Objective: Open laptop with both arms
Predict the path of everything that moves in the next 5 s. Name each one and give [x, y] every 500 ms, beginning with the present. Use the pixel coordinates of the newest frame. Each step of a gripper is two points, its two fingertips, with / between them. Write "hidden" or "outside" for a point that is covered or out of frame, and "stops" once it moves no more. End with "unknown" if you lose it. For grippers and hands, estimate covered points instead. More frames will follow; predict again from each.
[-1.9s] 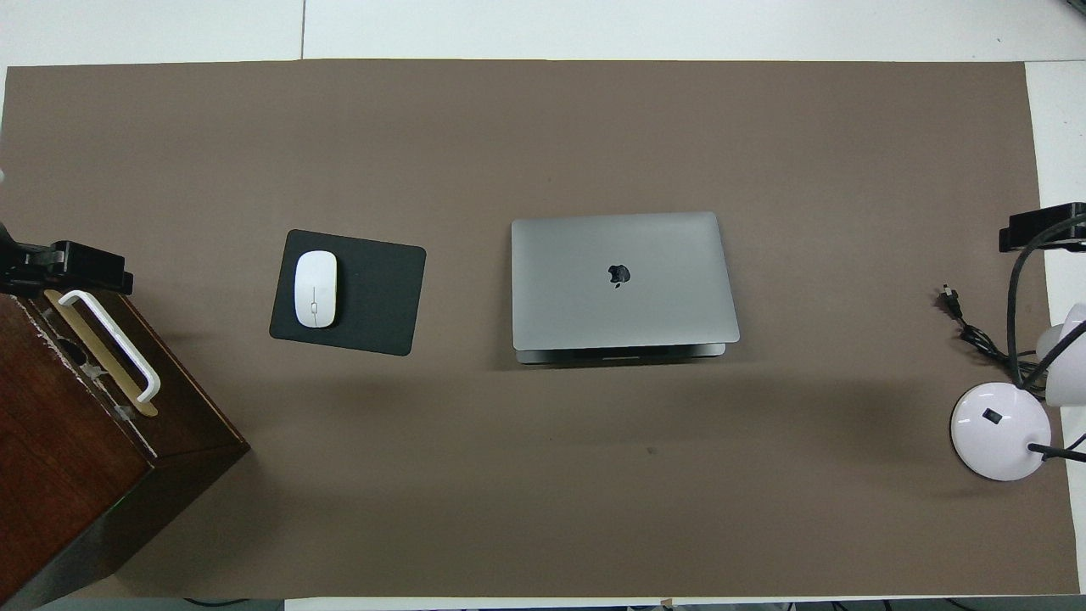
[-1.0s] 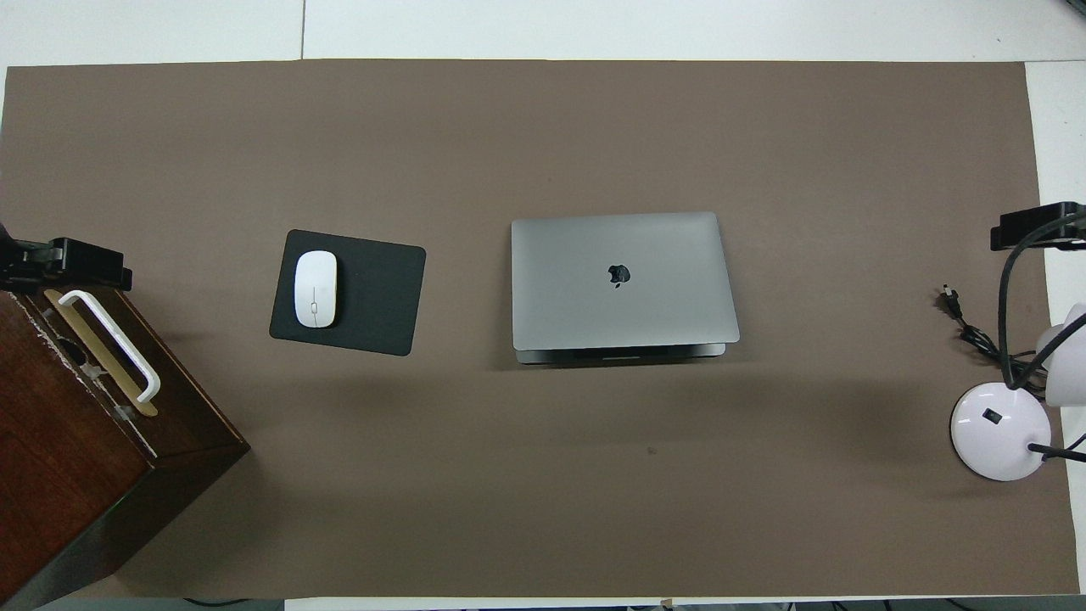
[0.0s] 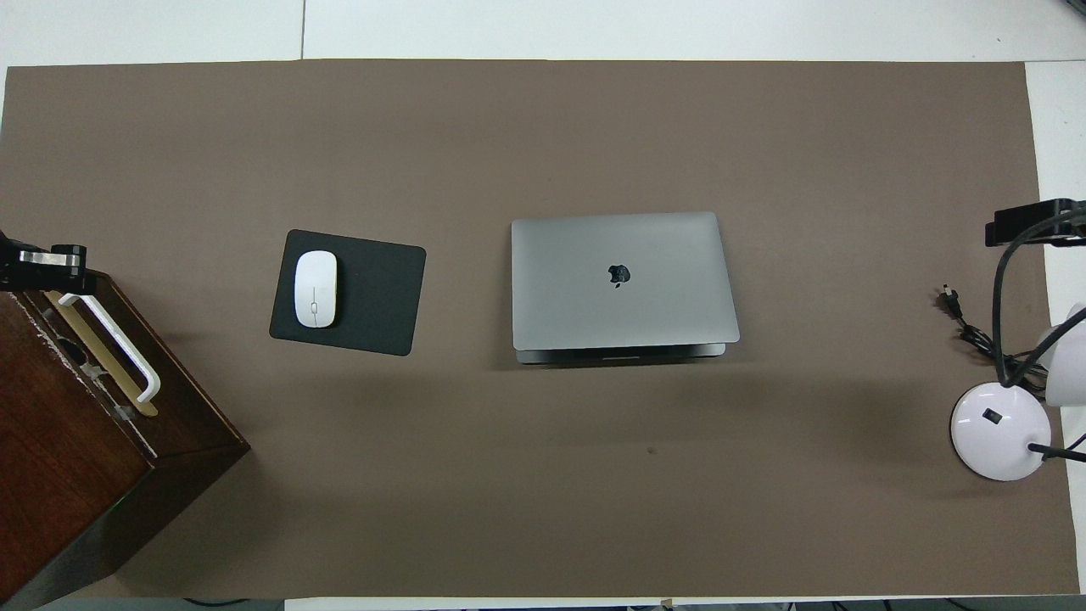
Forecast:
robot's left gripper: [86, 283]/[85, 284] [108, 272]/[108, 272] [187, 299]/[186, 299] [279, 345]/[278, 345] [343, 368]/[342, 368] [393, 382]/[393, 381] [423, 382]/[422, 382] [465, 379]/[464, 379] [485, 384]/[484, 383] [489, 383]/[489, 383] [501, 381]/[501, 381]
robot's right gripper: outside/[995, 233] outside/[996, 225] [986, 216]/[913, 204] [865, 248]/[812, 228] [789, 286]/[751, 261] [731, 327]/[692, 303] [700, 364]/[661, 340] [700, 384]/[660, 360] [724, 396]/[682, 377] [772, 394]/[724, 385] [785, 407]/[732, 402]

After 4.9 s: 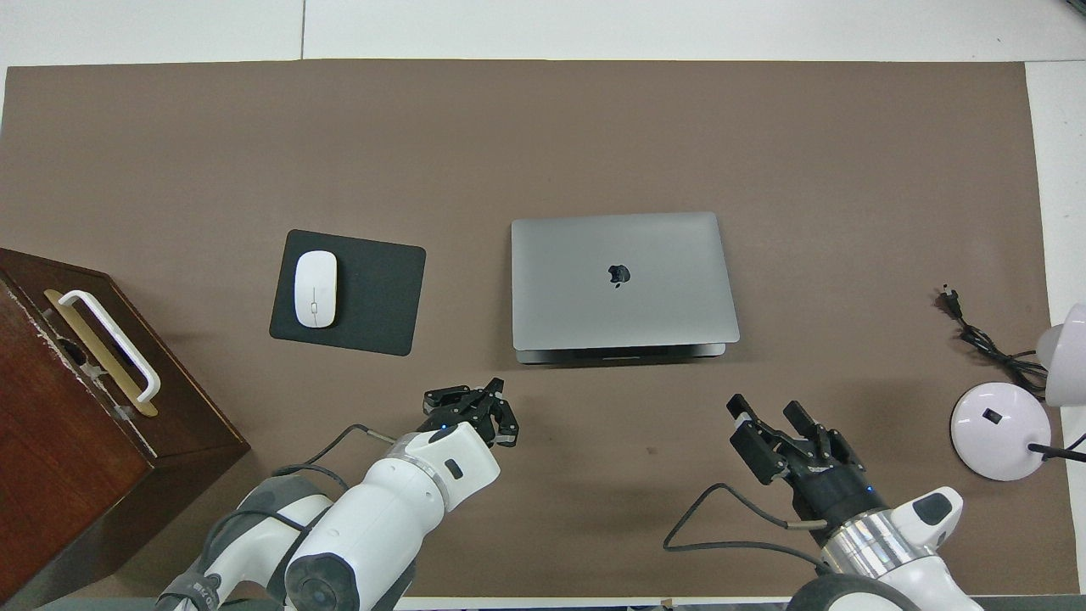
robot's left gripper: [500, 382]/[500, 382] [508, 374]/[508, 374] [513, 370]/[513, 370] [525, 358]/[524, 357] [528, 350]/[528, 350] stops
robot's right gripper: [785, 405]/[733, 400] [773, 420]/[722, 413] [713, 446]/[678, 425] [693, 441]/[662, 415] [671, 401]/[640, 372] [674, 370]/[643, 339] [669, 350]/[637, 318] [668, 331]/[637, 298] [659, 315]/[628, 282] [652, 297]/[619, 265] [640, 244]/[607, 211]

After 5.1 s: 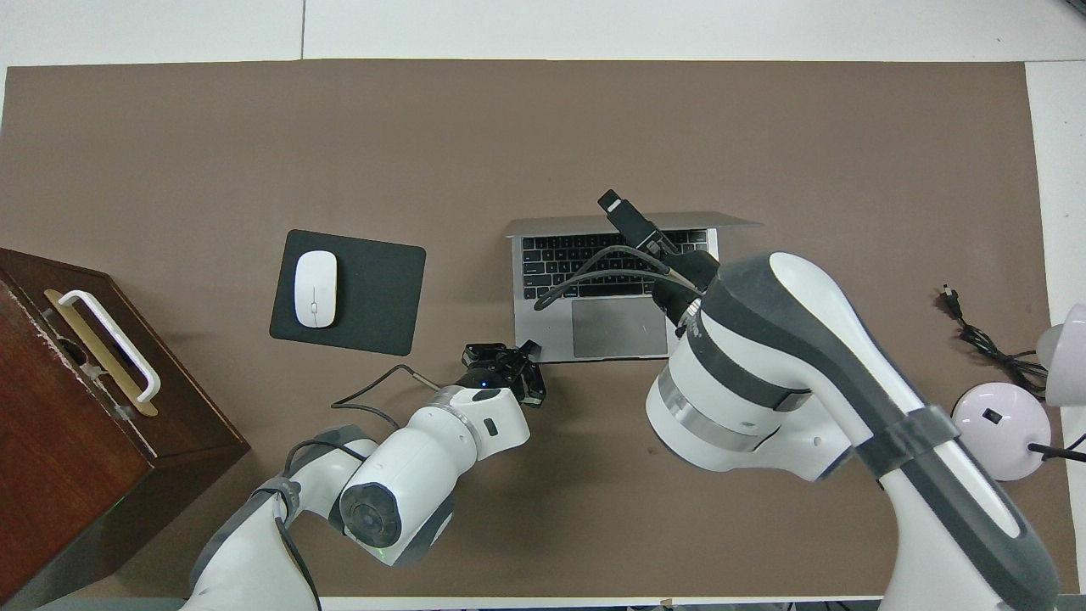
silver laptop: [623, 285] [623, 262] [623, 252] stops
robot's left gripper: [532, 344]/[531, 344] [532, 344]/[531, 344] [532, 344]/[531, 344] [532, 344]/[531, 343] [532, 344]/[531, 343] [530, 341]/[530, 341] [528, 326]/[528, 326] [534, 318]/[534, 318] [532, 316]/[531, 316] [515, 307]/[514, 307] [449, 305]/[449, 305]
robot's right gripper: [636, 228]/[604, 194] [671, 173]/[639, 139] [671, 164]/[634, 134] [665, 150]/[625, 123] [634, 117]/[586, 91] [640, 97]/[587, 77] [651, 87]/[597, 72] [690, 69]/[629, 63] [802, 83]/[733, 84] [994, 147]/[901, 161] outside/[1001, 228]

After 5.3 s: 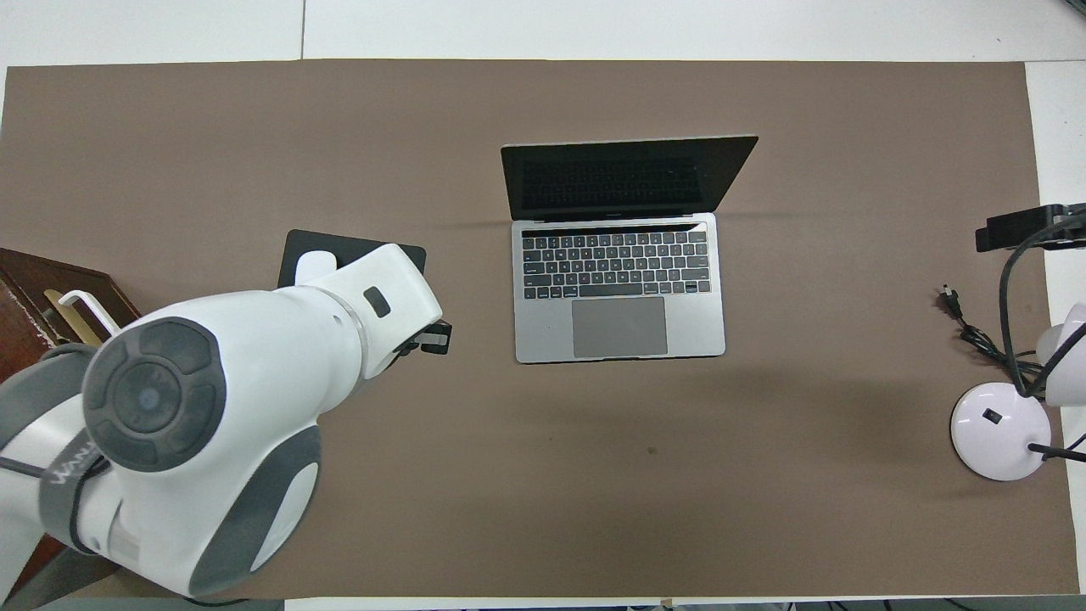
robot's left gripper: [410, 313]/[410, 313] [324, 295]/[282, 289] [237, 283]/[148, 279] [132, 278]/[35, 285] [83, 269]/outside [108, 288]/[14, 299] [119, 300]/[28, 312] [119, 301]/[27, 312] [119, 303]/[27, 314] [118, 304]/[25, 315] [112, 282]/[20, 294]
robot's right gripper: [1076, 236]/[984, 239] [1071, 259]/[980, 253] outside/[1033, 255] outside/[1030, 253] [1067, 260]/[980, 251] [1022, 250]/[931, 249] [1039, 247]/[945, 245] [1057, 254]/[960, 254] [1069, 259]/[970, 258] stops

